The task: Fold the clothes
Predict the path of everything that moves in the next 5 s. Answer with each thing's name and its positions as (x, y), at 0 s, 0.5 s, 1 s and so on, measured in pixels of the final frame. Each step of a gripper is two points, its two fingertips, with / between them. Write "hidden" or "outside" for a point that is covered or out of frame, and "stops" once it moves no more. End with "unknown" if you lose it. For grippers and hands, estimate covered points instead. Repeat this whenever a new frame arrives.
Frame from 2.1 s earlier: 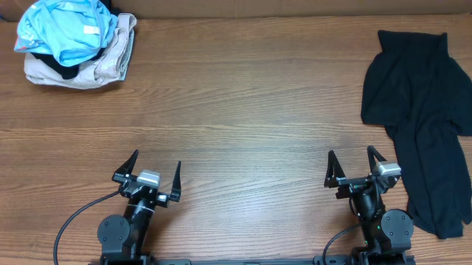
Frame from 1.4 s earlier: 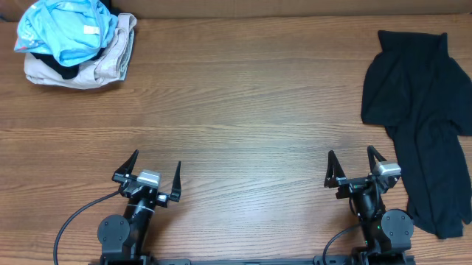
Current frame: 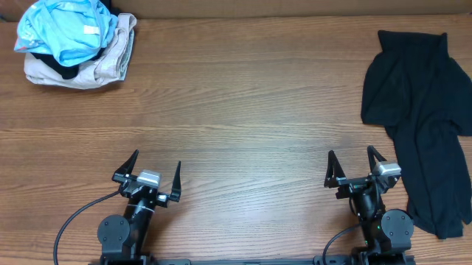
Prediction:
robot's left gripper: (138, 152)/(177, 162) (138, 152)/(177, 162) (138, 152)/(177, 162) (138, 152)/(177, 162) (138, 152)/(177, 162) (138, 152)/(177, 162) (137, 152)/(177, 162) (121, 141)/(168, 152) (128, 106)/(169, 114) (151, 108)/(184, 111) (153, 110)/(185, 112)
robot's right gripper: (331, 152)/(368, 148) (331, 152)/(368, 148) (331, 152)/(368, 148) (331, 152)/(368, 148) (331, 152)/(368, 148) (331, 152)/(368, 148) (334, 150)/(372, 145) (351, 141)/(394, 136) (339, 90)/(380, 91) (347, 93)/(376, 104) (358, 106)/(380, 117)

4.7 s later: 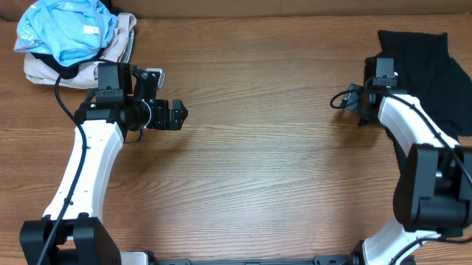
black shirt: (424, 119) (424, 119) (395, 124) (322, 135) (274, 152) (274, 152) (274, 151) (274, 151) (287, 142) (305, 131) (304, 132)
robot's left gripper: (153, 111)/(185, 113) (153, 109)/(185, 111) (152, 96)/(182, 94) (122, 94)/(156, 87) (113, 102)/(148, 95) (173, 102)/(206, 112) (197, 120)/(228, 135) (200, 128)/(229, 142) (200, 128)/(229, 141) (199, 127)/(229, 141) (182, 142)/(217, 148)
robot's right gripper: (353, 102)/(378, 114) (361, 113)/(372, 118) (341, 113)/(341, 113) (234, 144)/(237, 143) (205, 161)/(225, 154) (303, 88)/(329, 96) (321, 93)/(343, 103) (328, 97)/(329, 97) (335, 47)/(336, 47) (328, 13)/(361, 22) (349, 56)/(388, 77)

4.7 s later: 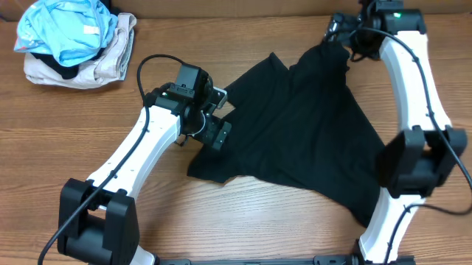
black shirt: (304, 132) (304, 132) (304, 132) (303, 132) (297, 132) (277, 134) (260, 135) (260, 135) (274, 129) (299, 125) (299, 125)
robot's left gripper: (195, 126)/(226, 139) (178, 147)/(213, 151) (180, 170)/(210, 173) (195, 164)/(209, 165) (195, 152)/(195, 152) (156, 132)/(156, 132) (143, 137)/(143, 137) (156, 136)/(156, 136) (180, 139)/(180, 139) (212, 136)/(212, 136) (215, 127)/(215, 127)
robot's right gripper: (331, 35)/(364, 49) (348, 79)/(391, 101) (332, 139)/(372, 160) (319, 158)/(355, 180) (313, 149)/(341, 167) (295, 148)/(322, 160) (286, 151)/(313, 161) (285, 152)/(312, 163) (318, 118)/(338, 136) (347, 101)/(369, 122) (352, 142)/(380, 169)

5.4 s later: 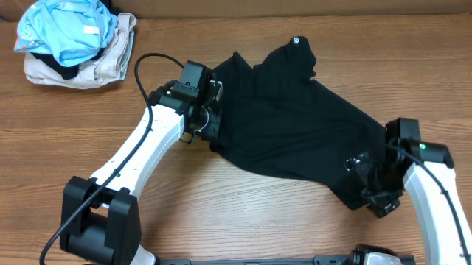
black shirt: (299, 125) (299, 125) (297, 121) (294, 115) (295, 109) (292, 111) (279, 115) (269, 121) stops
robot's left gripper: (210, 126)/(213, 126) (209, 125)/(213, 125) (209, 125)/(212, 125) (210, 125)/(210, 125) (183, 73)/(183, 73) (165, 55)/(165, 55) (164, 77)/(164, 77) (175, 102)/(175, 102) stops
robot's right gripper: (347, 175)/(368, 207) (347, 186)/(361, 214) (347, 196)/(351, 206) (343, 199)/(343, 199) (391, 141)/(391, 141) (416, 133)/(416, 133) (394, 132)/(394, 132) (347, 117)/(360, 125) (330, 135)/(351, 149) (325, 147)/(340, 157) (330, 155)/(335, 159)

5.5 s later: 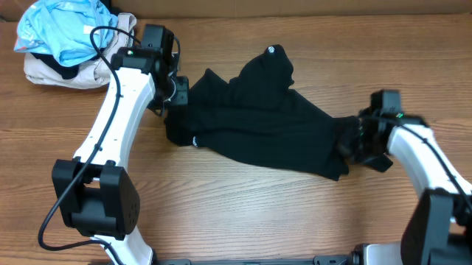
black shirt: (267, 122) (263, 116) (259, 110) (257, 128) (299, 33) (272, 35) (269, 65) (277, 88) (279, 105) (281, 102) (282, 100)
robot's left gripper: (175, 103)/(175, 103) (153, 38)/(153, 38) (77, 30)/(78, 30) (83, 8)/(83, 8) outside outside (176, 61)/(177, 61) (186, 97)/(187, 97) (181, 126)/(181, 126) (188, 88)/(188, 88) (189, 81)/(195, 80)
robot's right gripper: (338, 147)/(338, 147) (416, 88)/(416, 88) outside (457, 57)/(457, 57) outside (412, 19)/(412, 19) (377, 85)/(377, 85) (384, 134)/(384, 134) (380, 175)/(380, 175) (388, 147)/(388, 147) (380, 135)/(381, 135)

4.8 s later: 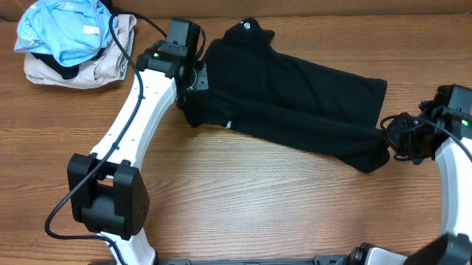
robot's left gripper: (190, 81)/(192, 80) (189, 86)/(203, 84) (179, 87)/(206, 86) (185, 91)/(208, 90) (197, 95)/(205, 95) (209, 77)/(209, 77) (214, 54)/(214, 54) (222, 62)/(222, 62) (183, 65)/(218, 66) (135, 60)/(180, 60) (144, 87)/(185, 91)
robot's right gripper: (386, 139)/(386, 139) (366, 121)/(384, 137) (364, 119)/(386, 139) (364, 119)/(386, 139) (363, 119)/(386, 139) (364, 119)/(386, 139) (364, 117)/(387, 137) (365, 117)/(387, 137) (365, 116)/(389, 137) (379, 113)/(407, 136) (382, 130)/(413, 153)

